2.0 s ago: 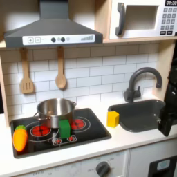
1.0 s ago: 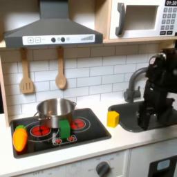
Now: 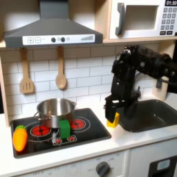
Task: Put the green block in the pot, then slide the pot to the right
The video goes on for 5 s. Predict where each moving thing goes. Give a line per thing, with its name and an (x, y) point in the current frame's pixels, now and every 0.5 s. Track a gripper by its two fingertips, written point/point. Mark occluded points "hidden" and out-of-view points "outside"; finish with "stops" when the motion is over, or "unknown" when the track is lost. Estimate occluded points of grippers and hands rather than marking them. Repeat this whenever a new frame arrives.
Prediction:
gripper: (110, 121)/(125, 117) (96, 117)/(111, 114) (82, 115)/(96, 111) (68, 115)/(82, 112) (57, 116)/(72, 113) (56, 119)/(71, 116) (56, 121)/(71, 118) (58, 122)/(72, 119) (57, 125)/(71, 122) (56, 127)/(71, 124) (58, 129)/(72, 126)

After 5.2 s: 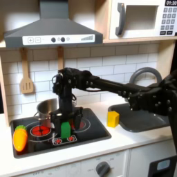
green block: (65, 129) (66, 128) (67, 122) (68, 117) (70, 111) (67, 101) (63, 99) (62, 98) (60, 99) (60, 100) (59, 104)
gripper: (58, 131)/(73, 128) (60, 134)/(72, 131) (63, 133)/(70, 131) (64, 128)/(72, 126) (63, 115)/(71, 113) (61, 103)/(69, 102) (57, 101)/(64, 100) (55, 102)/(62, 101) (54, 101)/(61, 99) (52, 102)/(59, 101) (50, 103)/(62, 101)

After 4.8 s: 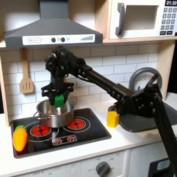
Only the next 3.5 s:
green block: (59, 100) (59, 109) (59, 114) (63, 115) (69, 116) (75, 117) (82, 118) (86, 119)
silver metal pot: (55, 113) (55, 113) (55, 113) (59, 113) (65, 115) (72, 116) (79, 117) (82, 117)
gripper: (52, 102)/(60, 101) (49, 104)/(63, 102) (53, 108)/(67, 106) (55, 115)/(69, 113) (62, 115)/(75, 113) (70, 115)/(84, 113) (77, 116)/(91, 114) (82, 113)/(96, 112)

